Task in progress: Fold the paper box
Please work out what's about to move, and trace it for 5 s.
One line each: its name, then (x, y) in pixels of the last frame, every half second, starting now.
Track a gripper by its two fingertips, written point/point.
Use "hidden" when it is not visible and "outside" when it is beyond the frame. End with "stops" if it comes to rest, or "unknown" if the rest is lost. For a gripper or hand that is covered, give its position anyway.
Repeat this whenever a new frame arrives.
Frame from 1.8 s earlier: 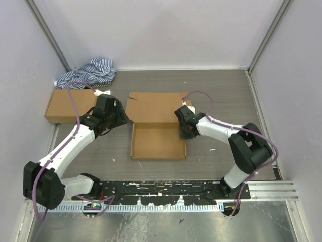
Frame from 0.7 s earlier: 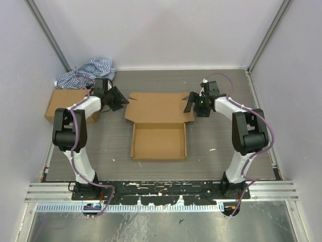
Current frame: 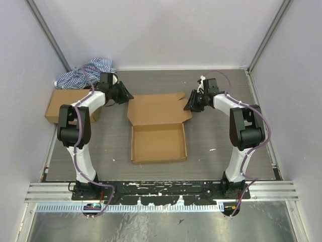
brown cardboard mailer box: (158, 127) (157, 127) (161, 131) (162, 126) (160, 125) (160, 126) (162, 112) (163, 111) (161, 111) stops
robot's left gripper: (129, 100)/(133, 97) (131, 101)/(131, 101) (133, 104)/(133, 104) (136, 96)/(136, 96) (138, 93)/(138, 93) (136, 93)/(138, 93) (126, 89)/(134, 90) (121, 87)/(132, 89) (124, 86)/(134, 89) (125, 83)/(130, 85) (132, 85)/(135, 86)
robot's right gripper: (184, 109)/(187, 110) (182, 108)/(185, 108) (182, 107)/(188, 107) (185, 101)/(192, 101) (190, 106)/(193, 106) (192, 107)/(192, 107) (192, 89)/(192, 89) (191, 93)/(191, 93) (188, 94)/(188, 94) stops

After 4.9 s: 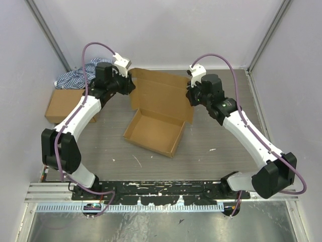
brown cardboard mailer box: (159, 111) (157, 110) (153, 110) (156, 109) (158, 106) (159, 103) (158, 109) (157, 118) (159, 126) (161, 129) (163, 131)
robot's left gripper: (132, 85)/(135, 86) (133, 85)/(133, 85) (132, 85)/(132, 85) (133, 87)/(133, 87) (135, 85)/(135, 85) (135, 85)/(135, 85) (133, 94)/(134, 94) (134, 102)/(135, 102) (133, 122)/(136, 122) (128, 138)/(133, 138) (131, 134)/(136, 134)
robot's right gripper: (187, 95)/(187, 95) (186, 94)/(186, 94) (184, 100)/(187, 100) (187, 97)/(187, 97) (189, 91)/(189, 91) (187, 85)/(188, 85) (184, 91)/(185, 91) (185, 101)/(185, 101) (178, 130)/(186, 129) (177, 145)/(186, 141) (179, 131)/(187, 128)

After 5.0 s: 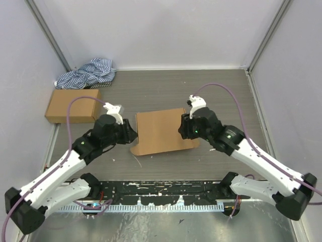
brown cardboard mailer box: (163, 132) (163, 132) (163, 127) (162, 118) stops
robot's left gripper: (132, 134)/(137, 134) (137, 134)/(142, 134) (137, 128)/(142, 128) (137, 117)/(143, 118) (130, 127)/(139, 128) (132, 129)/(141, 129) (133, 134)/(142, 135) (135, 135)/(144, 136) (136, 137)/(143, 138) (135, 134)/(143, 135) (135, 134)/(143, 135)
robot's right gripper: (179, 130)/(187, 128) (178, 132)/(183, 131) (176, 127)/(181, 127) (172, 117)/(180, 117) (178, 124)/(194, 124) (178, 132)/(193, 131) (177, 134)/(190, 133) (175, 136)/(187, 135) (176, 139)/(188, 137) stops

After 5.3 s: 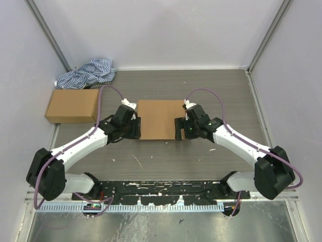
robot's left gripper: (131, 134)/(140, 135) (132, 134)/(141, 136) (128, 134)/(141, 136) (134, 134)/(146, 136) (135, 136)/(146, 138) (134, 135)/(145, 137) (136, 137)/(146, 139) (137, 136)/(147, 137) (137, 137)/(147, 138) stops

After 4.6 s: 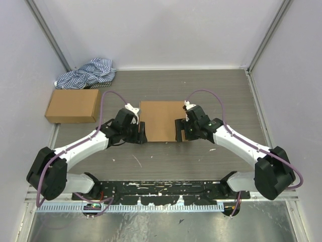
robot's left gripper: (137, 139)/(147, 140) (138, 139)/(147, 140) (139, 139)/(148, 140) (139, 137)/(147, 138) (141, 138)/(148, 138) (143, 141)/(149, 141) (144, 140)/(149, 138) (145, 140)/(150, 138) (146, 140)/(150, 138) stops
robot's right gripper: (177, 139)/(191, 136) (175, 140)/(190, 137) (176, 139)/(190, 136) (177, 140)/(191, 138) (178, 140)/(192, 138) (178, 138)/(193, 136) (179, 138)/(194, 136) (180, 138)/(195, 136) (181, 137)/(196, 135) (181, 138)/(197, 135) (182, 137)/(199, 134)

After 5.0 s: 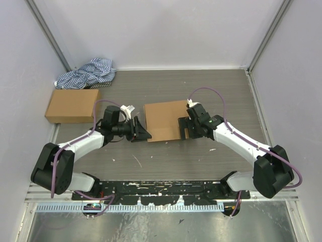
brown cardboard mailer box: (167, 121) (168, 120) (166, 123) (165, 123) (165, 121) (169, 112) (169, 108) (167, 104) (164, 110) (162, 112) (162, 112)
robot's left gripper: (148, 139)/(152, 136) (149, 139)/(152, 137) (148, 144)/(151, 141) (149, 145)/(152, 142) (149, 145)/(151, 141) (138, 117)/(144, 113) (137, 113)/(145, 110) (142, 111)/(147, 108) (137, 119)/(144, 116) (125, 116)/(135, 113) (131, 122)/(141, 121)
robot's right gripper: (182, 137)/(199, 134) (182, 136)/(199, 133) (181, 136)/(197, 134) (181, 135)/(197, 132) (180, 134)/(197, 131) (180, 125)/(197, 124) (185, 117)/(201, 119) (180, 111)/(190, 113) (175, 114)/(187, 116) (180, 116)/(195, 118) (177, 125)/(192, 125)

